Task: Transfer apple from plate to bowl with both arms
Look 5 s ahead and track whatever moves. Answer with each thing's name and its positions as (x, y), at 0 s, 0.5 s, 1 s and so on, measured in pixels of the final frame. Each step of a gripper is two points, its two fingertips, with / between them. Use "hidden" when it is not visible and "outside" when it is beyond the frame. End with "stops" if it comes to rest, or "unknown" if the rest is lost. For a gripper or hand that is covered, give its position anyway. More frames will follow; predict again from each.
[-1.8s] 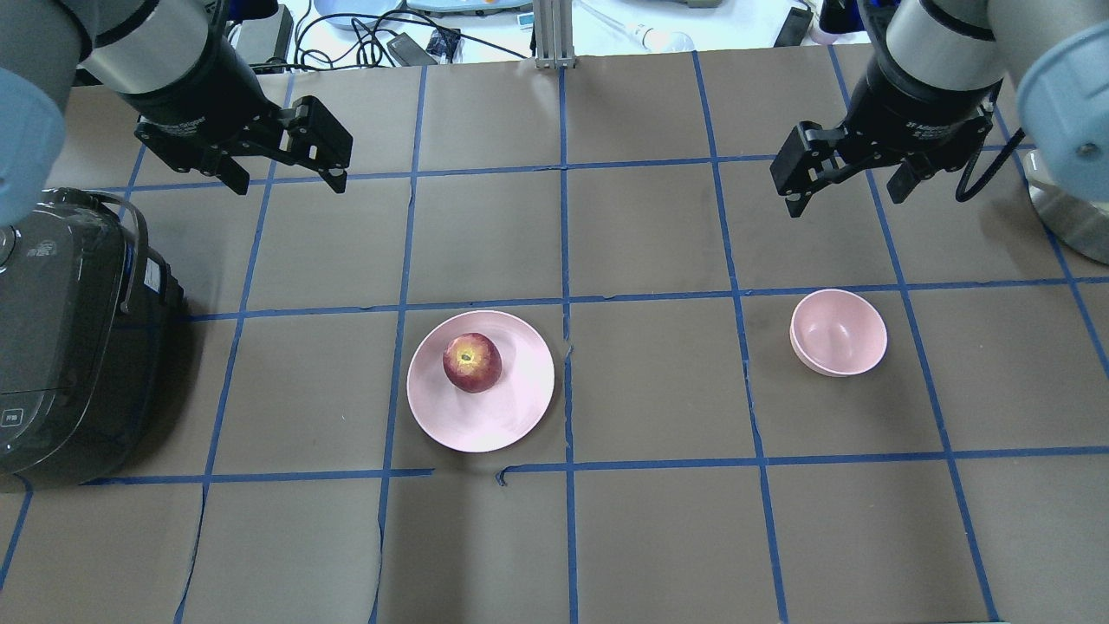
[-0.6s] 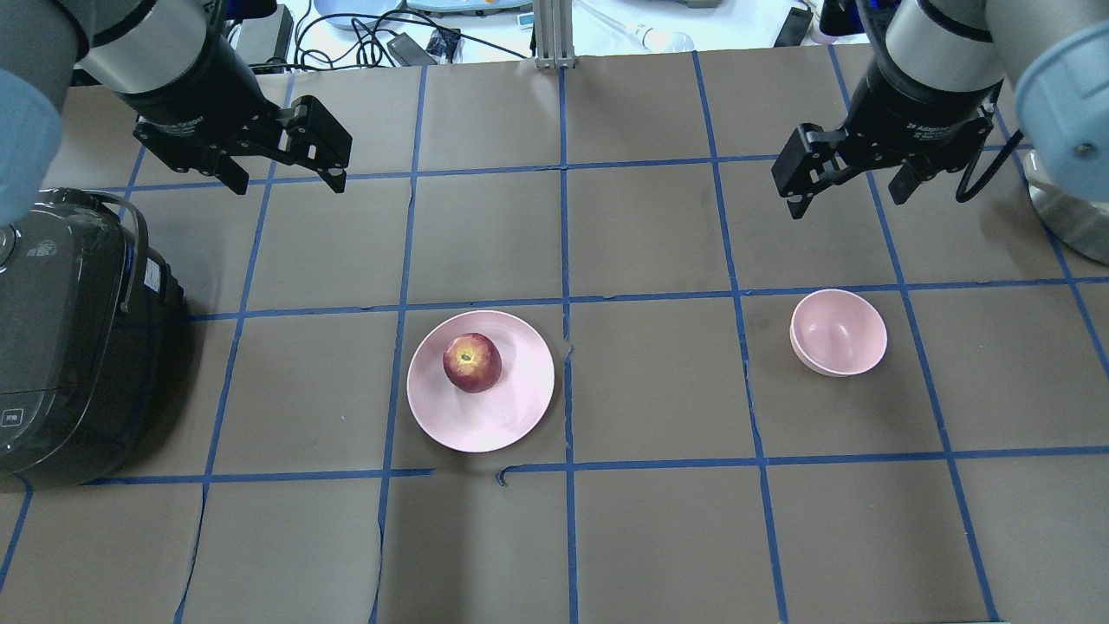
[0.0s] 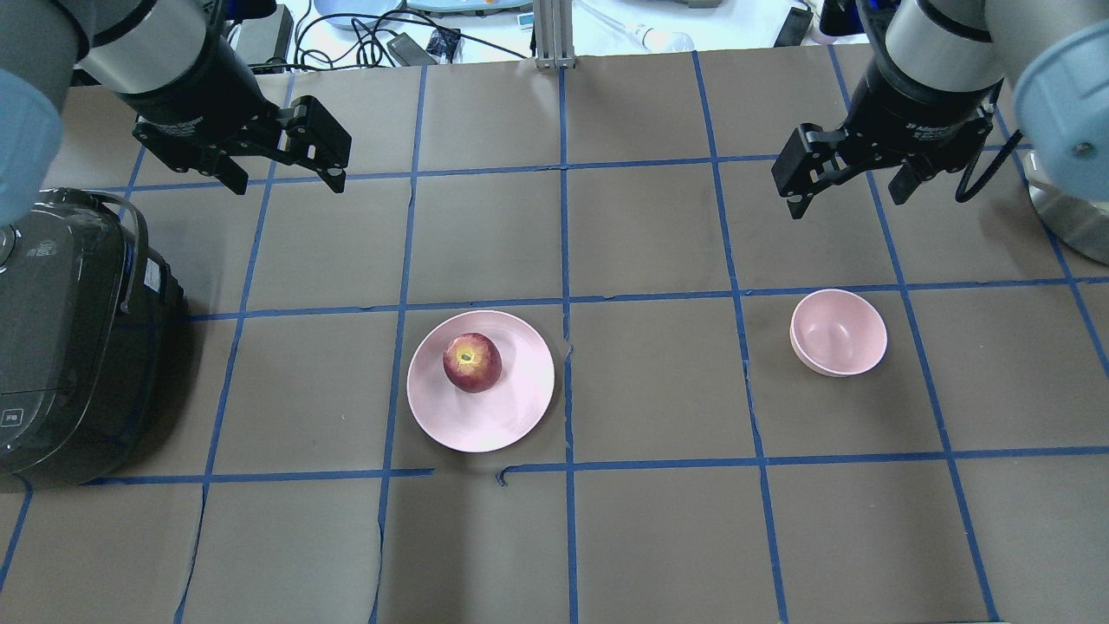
red apple: (471, 362) (471, 362) (471, 362) (471, 362) (471, 362) (471, 362) (471, 360) (471, 359) (469, 329) (467, 292) (464, 260)
small pink bowl: (837, 333) (837, 333) (837, 333) (837, 333) (837, 333) (837, 333) (837, 333) (837, 333) (830, 333) (821, 334) (807, 312)
robot's left gripper: (250, 188)/(339, 185) (249, 186)/(338, 183) (269, 179)/(355, 172) (362, 229)/(440, 215) (419, 303)/(488, 291) (430, 347)/(495, 335) (441, 363)/(504, 352) (450, 363)/(501, 355) (449, 336)/(501, 329) (444, 292)/(498, 284) (436, 263)/(493, 254)
robot's right gripper: (796, 209)/(889, 196) (796, 208)/(889, 196) (794, 211)/(886, 199) (799, 222)/(885, 209) (855, 219)/(927, 221) (828, 272)/(889, 278) (815, 314)/(872, 318) (826, 308)/(885, 309) (822, 330)/(876, 329) (834, 337)/(860, 336) (840, 319)/(842, 319)

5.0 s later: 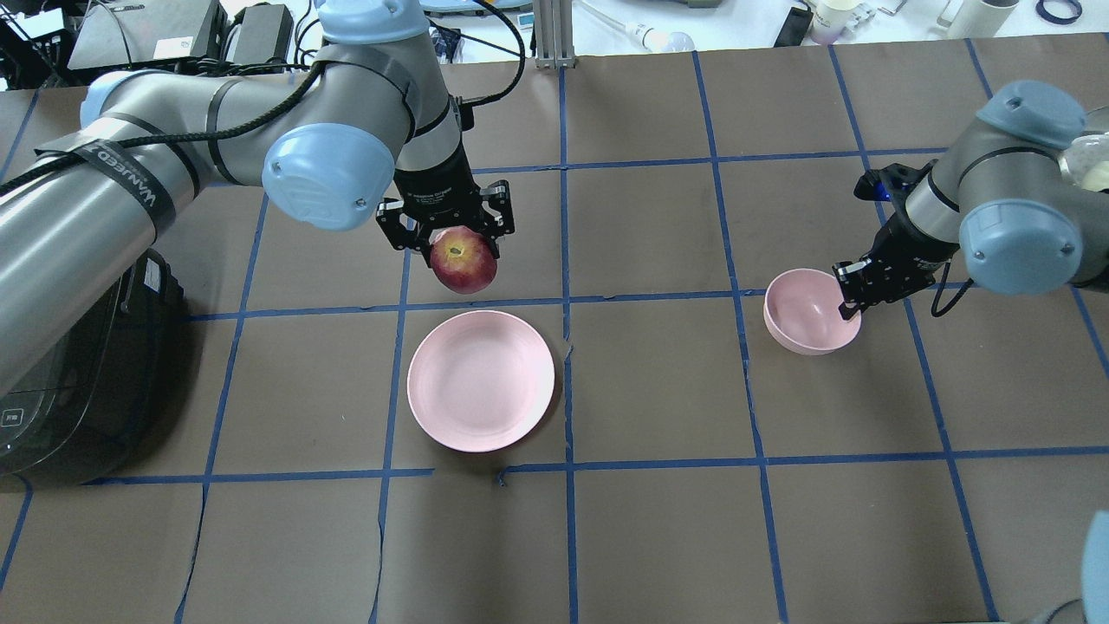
red apple: (463, 260) (485, 263) (503, 266) (529, 272) (582, 287) (643, 309) (676, 322) (670, 329) (664, 338) stops
small pink bowl: (811, 312) (725, 310) (667, 314) (663, 328) stops
robot's left gripper: (436, 264)/(493, 254) (448, 265)/(505, 254) (478, 274)/(535, 259) (502, 281)/(558, 263) (557, 297)/(610, 273) (625, 319)/(673, 291) (650, 335)/(697, 306) (643, 338)/(689, 310) (619, 330)/(679, 300) (604, 302)/(680, 278) (526, 303)/(620, 297)
robot's right gripper: (841, 320)/(843, 320) (758, 303)/(760, 303) (698, 327)/(701, 326) (696, 345)/(704, 345) (700, 322)/(756, 319) (768, 264)/(839, 264) (802, 250)/(875, 251) (795, 246)/(868, 249) (811, 230)/(890, 234) (824, 203)/(907, 207) (826, 181)/(916, 190)

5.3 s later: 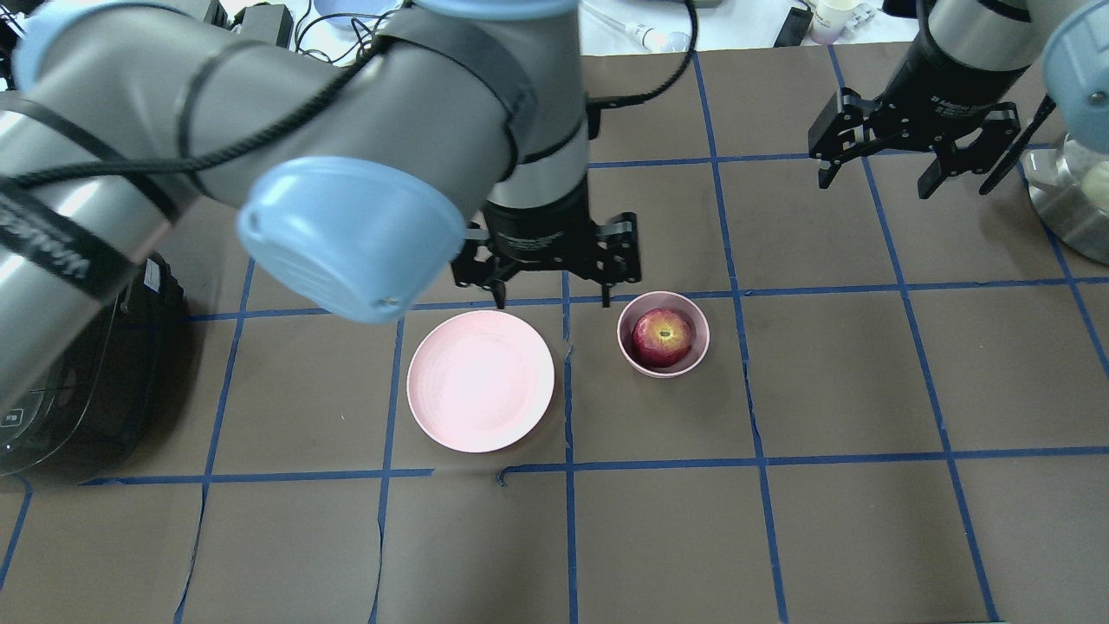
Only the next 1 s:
robot's left gripper: (420, 260)/(516, 259) (268, 201)/(364, 189) (260, 208)/(355, 199)
robot's right gripper: (809, 194)/(901, 200) (796, 214)/(891, 218) (808, 218)/(907, 218)

